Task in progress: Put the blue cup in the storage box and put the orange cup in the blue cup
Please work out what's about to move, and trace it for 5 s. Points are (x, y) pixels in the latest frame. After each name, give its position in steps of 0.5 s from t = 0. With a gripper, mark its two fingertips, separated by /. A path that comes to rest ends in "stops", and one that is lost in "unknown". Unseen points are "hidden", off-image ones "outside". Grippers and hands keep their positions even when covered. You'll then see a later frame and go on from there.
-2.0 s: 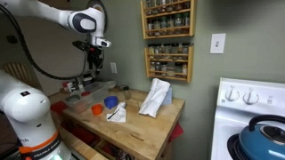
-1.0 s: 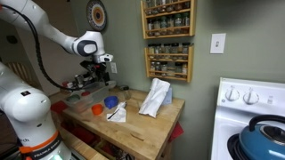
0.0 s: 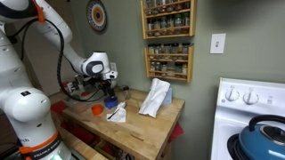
blue cup: (111, 102) (111, 103) (111, 102) (111, 96) (107, 85) (94, 81) (92, 84) (95, 88) (97, 91) (98, 92) (99, 93)
gripper: (112, 100)/(106, 96) (115, 102)/(110, 99) (115, 104)/(113, 103) (117, 99)/(117, 99) (114, 81)/(114, 81) (100, 81)/(100, 80) (98, 84)/(98, 84) (103, 86)/(102, 86) (104, 87)/(104, 87) (104, 91)/(103, 91) (108, 84)/(102, 83)

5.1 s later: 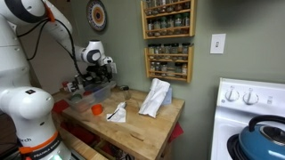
orange cup: (97, 109) (97, 109) (97, 109) (97, 109) (97, 110) (98, 105) (100, 99) (95, 78) (89, 81) (96, 88) (98, 90)
gripper: (109, 82)/(102, 81) (114, 92)/(105, 89) (107, 107)/(98, 102) (105, 110)/(96, 105) (103, 114)/(98, 110) (101, 112)/(100, 111) (105, 98)/(104, 98) (99, 77)/(99, 77) (93, 81)/(93, 81) (101, 85)/(101, 85) (104, 90)/(103, 90)

